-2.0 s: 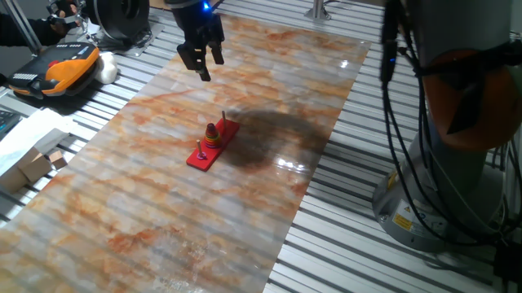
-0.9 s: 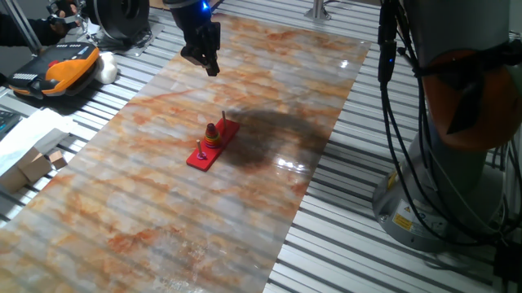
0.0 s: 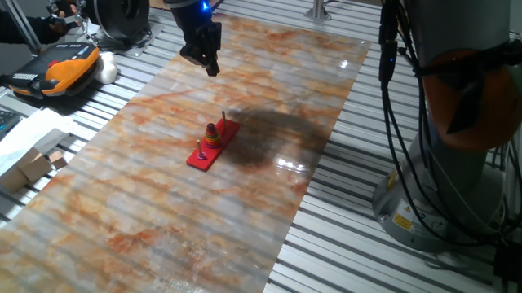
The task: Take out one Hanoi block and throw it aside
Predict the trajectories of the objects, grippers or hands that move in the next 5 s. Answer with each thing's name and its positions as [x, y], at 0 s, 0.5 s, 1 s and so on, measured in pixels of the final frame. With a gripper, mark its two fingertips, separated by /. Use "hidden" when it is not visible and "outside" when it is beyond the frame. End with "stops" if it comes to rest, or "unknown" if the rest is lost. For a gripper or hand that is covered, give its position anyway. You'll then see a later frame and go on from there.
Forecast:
robot gripper: [213, 76]/[217, 72] [213, 76]/[217, 72] [213, 76]/[217, 72] [213, 76]/[217, 72] [213, 76]/[217, 72] [211, 78]/[216, 73] [206, 85]/[215, 78] [201, 98]/[217, 85] [203, 123]/[219, 110] [205, 126]/[217, 115] [207, 129]/[216, 121]

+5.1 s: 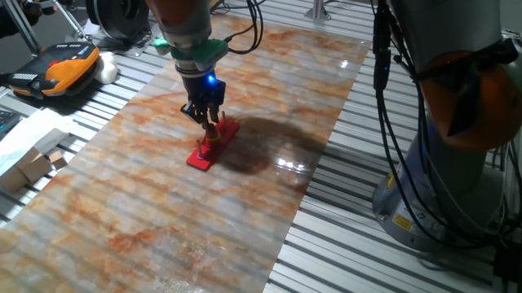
small purple ring: [210, 126] [210, 126] [210, 126] [210, 126] [210, 126] [210, 126] [210, 124] [208, 113] [204, 123] [200, 126] [197, 124]
robot gripper: [207, 129]/[216, 122] [207, 130]/[216, 123] [207, 131]/[216, 123] [207, 131]/[216, 124] [207, 131]/[216, 124] [209, 130]/[214, 125] [209, 127]/[214, 121] [207, 113]/[213, 108] [205, 108]/[212, 102] [206, 105]/[213, 98] [209, 102]/[214, 97]

